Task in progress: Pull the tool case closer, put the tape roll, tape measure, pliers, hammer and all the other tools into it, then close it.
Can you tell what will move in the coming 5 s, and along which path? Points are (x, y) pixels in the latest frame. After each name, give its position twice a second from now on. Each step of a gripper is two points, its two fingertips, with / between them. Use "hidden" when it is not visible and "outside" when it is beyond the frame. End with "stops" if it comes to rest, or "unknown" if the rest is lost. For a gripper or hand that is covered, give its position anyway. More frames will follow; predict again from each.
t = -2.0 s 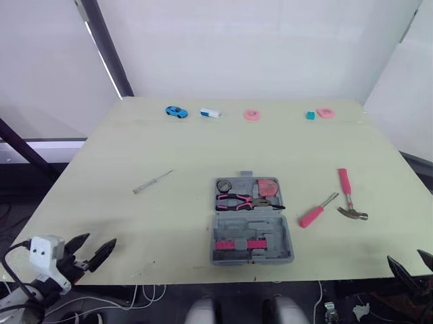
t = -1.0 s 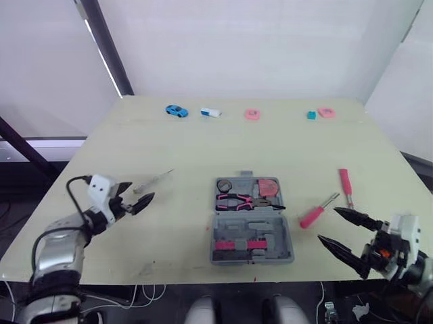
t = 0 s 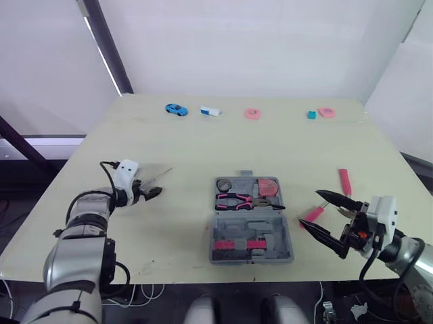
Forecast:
clear tester screwdriver: (151, 183) (150, 183) (149, 185) (149, 211) (164, 222) (163, 223) (182, 217) (201, 211) (223, 205) (237, 210) (239, 218)
left gripper: (141, 181)/(162, 188) (149, 183)/(155, 185) (150, 186)/(152, 188) (147, 215)/(151, 216) (163, 225)/(166, 227) (150, 221)/(179, 223) (173, 215)/(192, 218) (196, 209)/(205, 213) (220, 201)/(221, 207) (238, 207)/(240, 213) (241, 215)/(243, 221)
right gripper: (298, 219)/(315, 191) (298, 219)/(315, 191) (294, 220)/(310, 190) (292, 238)/(296, 199) (293, 241)/(296, 202) (294, 243)/(298, 205) (296, 241)/(300, 203) (297, 238)/(303, 201) (300, 235)/(308, 200) (307, 239)/(317, 205) (308, 239)/(318, 205)

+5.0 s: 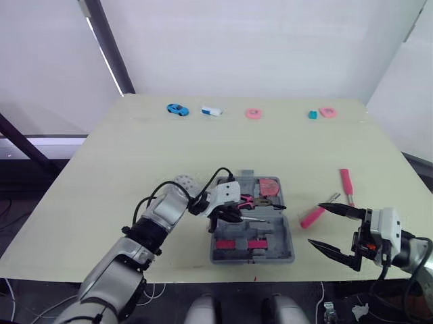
left gripper: (241, 215)/(243, 221) (244, 217)/(246, 222) (248, 214)/(249, 228) (250, 205)/(250, 229) (250, 201)/(250, 220) (250, 214)/(251, 221) (250, 219)/(251, 221) (217, 184)/(219, 187) (140, 209)/(162, 221) (122, 221)/(147, 232) (166, 185)/(184, 206)
right gripper: (308, 239)/(318, 205) (308, 241)/(319, 206) (309, 242)/(320, 208) (309, 240)/(320, 206) (309, 240)/(320, 206) (309, 242)/(320, 208) (309, 241)/(321, 207) (334, 219)/(354, 199) (374, 238)/(403, 229) (391, 261)/(424, 257) (364, 203)/(394, 199)

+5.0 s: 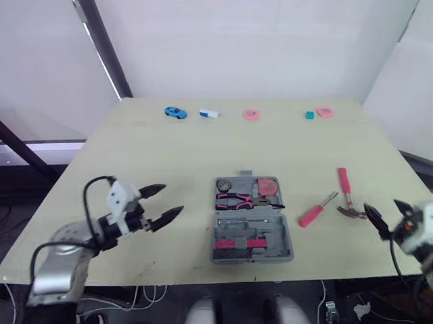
pink-handled hammer: (348, 195) (348, 195) (346, 194) (349, 187) (351, 179) (318, 191) (271, 215) (252, 227) (248, 230) stops
left gripper: (166, 185)/(184, 206) (216, 176)/(224, 208) (228, 176)/(234, 209) (228, 179)/(232, 213) (227, 182)/(230, 218) (211, 194)/(209, 229) (188, 199)/(186, 233) (175, 201)/(173, 235) (175, 203)/(172, 237) (178, 203)/(175, 238) (182, 203)/(178, 238)
right gripper: (364, 203)/(394, 199) (351, 191)/(379, 184) (338, 199)/(359, 196) (345, 193)/(358, 191) (351, 187)/(358, 185) (325, 198)/(327, 193) (280, 218)/(282, 212) (262, 228)/(263, 223) (258, 232)/(259, 227) stops

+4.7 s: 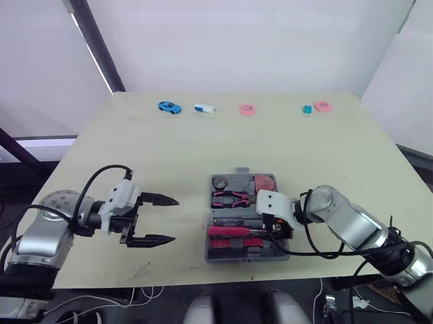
pink-handled hammer: (246, 232) (246, 232) (246, 232) (247, 230) (249, 222) (248, 225) (246, 228) stops
left gripper: (179, 203)/(176, 238) (183, 202)/(179, 238) (187, 201)/(183, 238) (185, 201)/(181, 236) (182, 200)/(179, 234) (180, 201)/(178, 235) (179, 202)/(176, 237) (179, 202)/(176, 237) (185, 197)/(183, 232) (191, 192)/(189, 226) (191, 194)/(188, 228)
right gripper: (258, 235)/(259, 229) (258, 234)/(258, 229) (257, 234)/(258, 228) (257, 231)/(258, 225) (260, 224)/(261, 219) (257, 227)/(257, 221) (253, 230)/(254, 224) (252, 230)/(253, 221) (245, 221)/(246, 215) (241, 224)/(242, 221) (243, 227)/(244, 224)

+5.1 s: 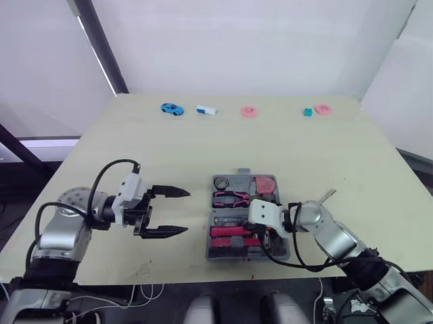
left gripper: (191, 194)/(188, 229) (176, 186)/(183, 213) (150, 191)/(167, 209) (117, 212)/(141, 222) (120, 212)/(143, 225) (161, 200)/(175, 225) (191, 199)/(197, 232) (194, 199)/(200, 235) (196, 193)/(203, 229) (199, 191)/(205, 226) (200, 190)/(206, 225)
right gripper: (244, 227)/(244, 225) (272, 206)/(273, 204) (319, 207)/(327, 204) (375, 241)/(398, 237) (381, 255)/(408, 248) (352, 237)/(362, 216) (330, 223)/(321, 194) (318, 217)/(310, 191) (310, 204)/(321, 186) (305, 200)/(328, 192) (299, 206)/(320, 200)

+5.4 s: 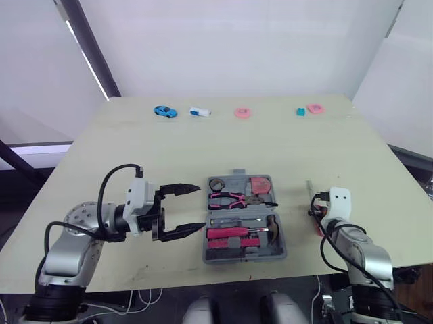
pink-handled screwdriver: (316, 209) (305, 225) (303, 226) (304, 227) (305, 228) (305, 227) (304, 226) (304, 226) (314, 220) (315, 220) (308, 216)
left gripper: (201, 188)/(206, 223) (205, 191)/(210, 228) (208, 196)/(210, 234) (197, 205)/(197, 243) (193, 207)/(190, 247) (191, 207)/(191, 248) (189, 207)/(194, 248) (194, 204)/(198, 244) (202, 202)/(204, 242) (206, 198)/(206, 239) (208, 197)/(206, 238)
right gripper: (312, 208)/(317, 207) (302, 226)/(308, 223) (291, 222)/(313, 213) (301, 216)/(318, 198) (314, 233)/(301, 204) (318, 233)/(293, 217) (321, 228)/(289, 230) (306, 229)/(300, 228) (310, 224)/(307, 218) (308, 216)/(314, 212) (302, 208)/(310, 206)

